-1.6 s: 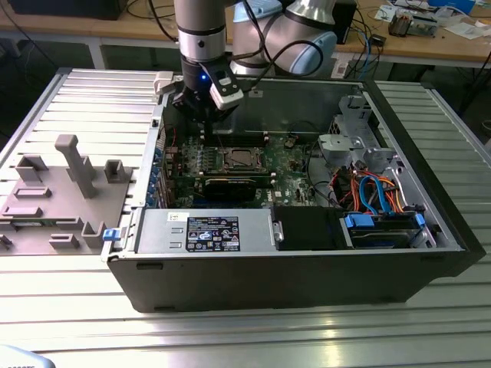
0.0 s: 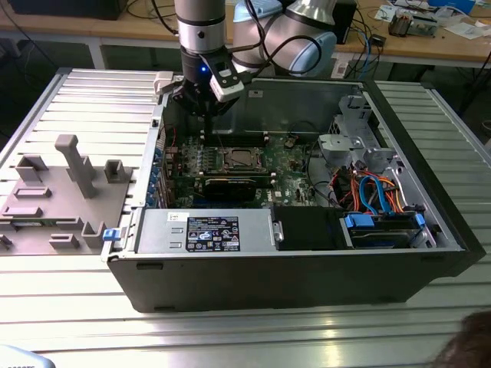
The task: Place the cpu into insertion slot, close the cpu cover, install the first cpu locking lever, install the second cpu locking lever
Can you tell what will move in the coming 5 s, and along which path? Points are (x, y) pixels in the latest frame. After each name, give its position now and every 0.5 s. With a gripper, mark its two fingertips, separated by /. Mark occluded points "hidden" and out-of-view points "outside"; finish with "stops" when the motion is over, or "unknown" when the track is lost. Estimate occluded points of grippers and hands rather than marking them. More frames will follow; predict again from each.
metal cpu locking lever: (220, 140) (221, 140) (221, 139) (222, 139) (225, 139) (229, 139) (234, 139) (238, 140) stops
gripper: (209, 130)/(209, 130) (210, 130)/(209, 130) (212, 130)/(212, 130) (215, 130)/(215, 130) (217, 130)/(217, 130) (218, 131)/(218, 131) (221, 131)/(220, 131) (223, 131)/(222, 131) (226, 131)/(225, 131) stops

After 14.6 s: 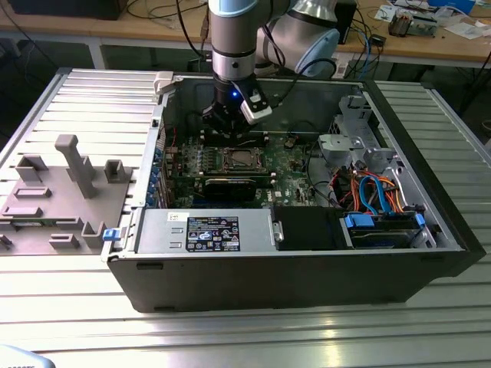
gripper: (233, 145)/(232, 145) (235, 146)/(235, 146) (238, 146)/(237, 146) (241, 147)/(241, 147) (251, 147)/(251, 147) (251, 149)/(251, 149) (252, 150)/(251, 150) (252, 151)/(251, 151) (252, 152)/(252, 152) stops

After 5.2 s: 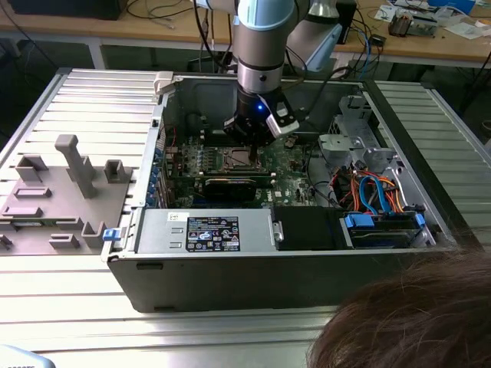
gripper: (252, 156)/(252, 156) (252, 158)/(252, 158) (252, 158)/(252, 158) (252, 159)/(252, 159) (253, 157)/(253, 157) (253, 155)/(253, 155) (253, 152)/(253, 152) (254, 149)/(254, 149) (254, 146)/(254, 146) (255, 142)/(254, 142) (255, 141)/(255, 141)

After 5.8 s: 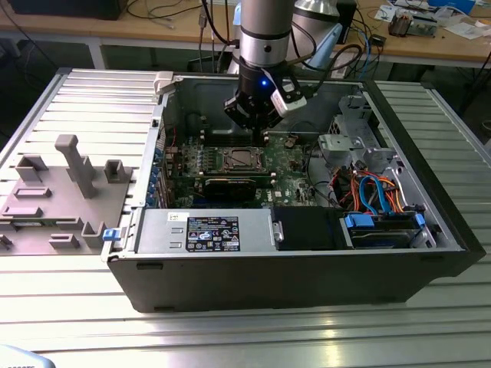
gripper: (255, 141)/(255, 141) (255, 142)/(255, 142) (255, 146)/(255, 146) (256, 148)/(255, 148) (256, 150)/(256, 150) (256, 152)/(256, 152) (256, 154)/(256, 154) (257, 156)/(256, 156) (257, 158)/(257, 158) stops

